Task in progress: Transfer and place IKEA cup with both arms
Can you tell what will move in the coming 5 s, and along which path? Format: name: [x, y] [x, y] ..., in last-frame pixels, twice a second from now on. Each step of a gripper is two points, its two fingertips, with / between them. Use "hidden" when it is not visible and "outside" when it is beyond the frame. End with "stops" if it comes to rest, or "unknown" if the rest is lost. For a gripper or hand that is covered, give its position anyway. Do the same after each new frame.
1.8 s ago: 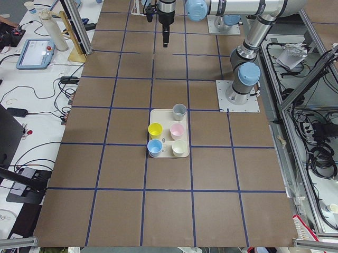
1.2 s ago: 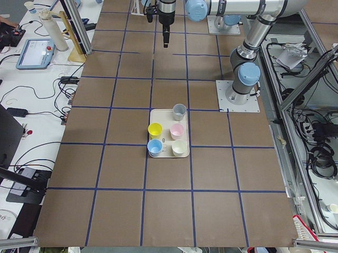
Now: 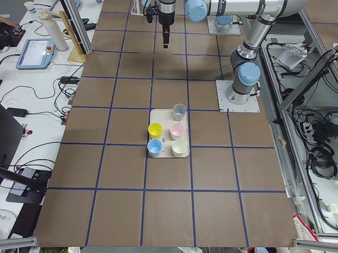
robot's left gripper: [166, 49]/[165, 38] [165, 49]/[165, 39] [165, 49]/[165, 39] [166, 50]/[165, 40] [166, 50]/[165, 40] [168, 48]/[168, 37] [168, 48]/[168, 37] [167, 46]/[167, 35] [165, 40]/[164, 27] [163, 31]/[162, 15] [163, 18]/outside
robot's right gripper: outside outside [145, 1]/outside [145, 3]/outside [146, 3]/outside [145, 2]/outside outside outside outside outside outside

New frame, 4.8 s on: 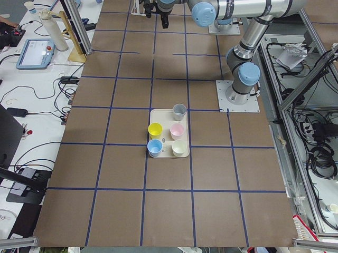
robot's left gripper: [163, 24]/[161, 6] [163, 6]/outside outside outside outside outside outside outside stops

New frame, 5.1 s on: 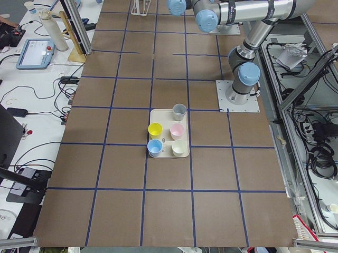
light blue cup: hidden hidden hidden hidden hidden [168, 24] [169, 45] [169, 65] [165, 78] [160, 91] [156, 102]
robot's left gripper: outside outside outside outside outside [165, 19]/[165, 18] [167, 40]/[166, 39] [170, 59]/[169, 58] [168, 73]/[168, 72] [162, 88]/[162, 87] [154, 100]/[154, 99]
robot's right gripper: outside outside outside outside outside [155, 1]/outside [151, 2]/outside [150, 0]/outside outside outside outside

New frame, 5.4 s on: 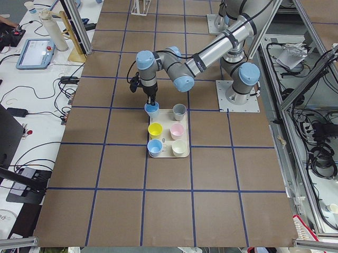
light blue cup: [152, 110] [154, 111] [156, 113] [158, 114] [160, 113] stops
robot's left gripper: [154, 105]/[154, 105] [156, 109]/[156, 108] [158, 110]/[158, 110] [160, 110]/[160, 110] [160, 110]/[161, 109] [161, 112]/[162, 103] [161, 100]/[161, 87] [157, 68]/[157, 56] [162, 49]/[162, 38] [167, 44]/[168, 34] [168, 45]/[170, 35]

